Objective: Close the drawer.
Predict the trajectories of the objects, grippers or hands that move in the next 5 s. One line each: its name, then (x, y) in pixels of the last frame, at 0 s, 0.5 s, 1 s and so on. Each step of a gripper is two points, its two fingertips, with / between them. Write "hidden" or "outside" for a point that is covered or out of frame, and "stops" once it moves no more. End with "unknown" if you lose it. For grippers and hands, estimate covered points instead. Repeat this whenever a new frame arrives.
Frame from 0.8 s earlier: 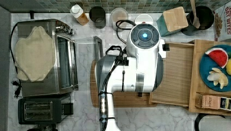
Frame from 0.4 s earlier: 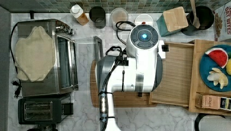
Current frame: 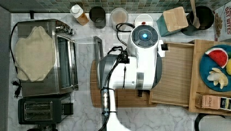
wooden drawer with black handle: (171, 73) (171, 73) (171, 73) (171, 73) (171, 73) (173, 74) (182, 74) (191, 75) (205, 76) (207, 77) (208, 77)
gripper: (137, 63)/(135, 61) (136, 61)/(133, 60) (136, 57)/(133, 56) (130, 63)/(127, 62) (133, 71)/(131, 70) (140, 68)/(137, 68) (144, 68)/(141, 67) (155, 69)/(153, 69) (176, 72)/(173, 71) (180, 74)/(177, 74) (180, 74)/(177, 74)

